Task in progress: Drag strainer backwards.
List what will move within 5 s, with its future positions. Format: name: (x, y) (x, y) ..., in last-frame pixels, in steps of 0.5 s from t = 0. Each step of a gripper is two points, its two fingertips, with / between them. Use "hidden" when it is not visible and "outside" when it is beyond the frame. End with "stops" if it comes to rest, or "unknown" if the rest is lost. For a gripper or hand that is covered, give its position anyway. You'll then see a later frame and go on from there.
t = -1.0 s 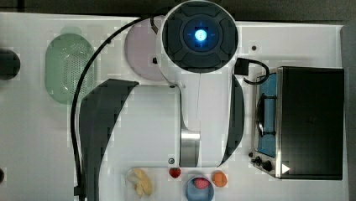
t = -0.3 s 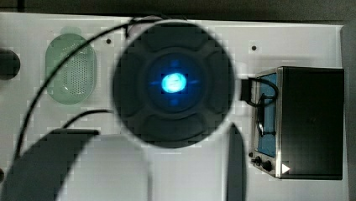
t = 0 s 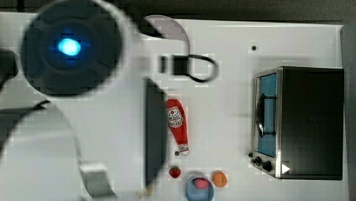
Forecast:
green oval strainer: hidden (71, 69) (71, 69) (71, 69) (71, 70) (68, 76) (69, 84) (70, 97) (71, 110) (72, 123) (70, 135)
robot gripper: (131, 77)/(131, 88) (97, 72)/(95, 82) (78, 75)/(77, 84) (79, 73)/(78, 82) (80, 73)/(79, 81) (74, 78)/(73, 86) (73, 86)/(72, 94) (71, 99)/(70, 107) (69, 112)/(68, 120) (66, 125)/(65, 133) (65, 137)/(64, 145)

